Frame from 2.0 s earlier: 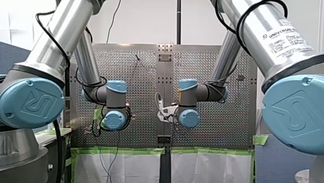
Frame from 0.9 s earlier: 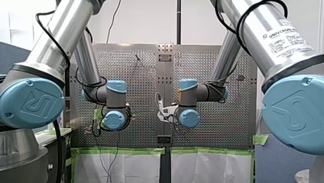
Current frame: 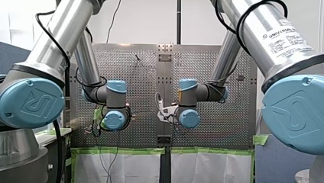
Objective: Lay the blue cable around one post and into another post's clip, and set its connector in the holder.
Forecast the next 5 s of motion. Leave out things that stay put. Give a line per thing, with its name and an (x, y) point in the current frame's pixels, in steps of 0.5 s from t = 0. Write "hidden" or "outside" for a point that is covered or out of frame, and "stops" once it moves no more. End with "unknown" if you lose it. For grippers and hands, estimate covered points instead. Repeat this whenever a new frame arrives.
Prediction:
blue cable: (120, 130) (120, 130) (120, 130) (122, 129) (122, 129) (128, 124) (131, 114) (123, 105) (118, 97) (117, 95) (115, 94)
robot's left gripper: (127, 111) (127, 112) (127, 112) (131, 110) (131, 113) (135, 105) (135, 86) (123, 72) (122, 50) (120, 37) (122, 44)
robot's right gripper: (176, 109) (176, 108) (176, 108) (177, 107) (179, 112) (174, 100) (174, 75) (173, 53) (169, 44) (167, 41) (167, 41)

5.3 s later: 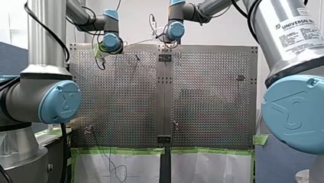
blue cable: (114, 94) (114, 95) (119, 97) (123, 99) (127, 101) (130, 104) (133, 107) (134, 108) (136, 108) (139, 107) (142, 108)
robot's left gripper: (119, 49) (117, 54) (122, 55) (124, 60) (126, 63) stops
robot's right gripper: (167, 38) (170, 39) (174, 42) (178, 49) (186, 65) (190, 74) (192, 90) (195, 110) (202, 124) (217, 149) (225, 162)

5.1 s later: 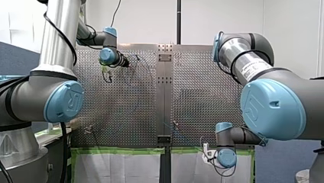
robot's right gripper: (223, 158) (216, 142) (212, 123) (211, 110) (210, 119) (209, 127) stops

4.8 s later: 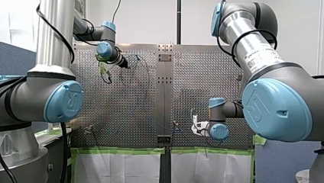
robot's left gripper: (126, 64) (121, 65) (123, 63) (126, 60) (129, 55) (128, 54) (121, 41) (125, 40) (122, 44) (122, 47) (120, 47)

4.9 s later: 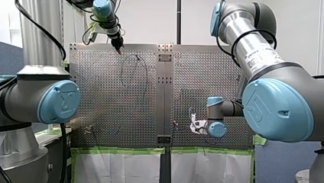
robot's left gripper: (120, 47) (120, 47) (119, 47) (119, 47) (124, 43) (135, 59) (141, 82) (144, 107) (142, 129) (148, 132) (151, 131)

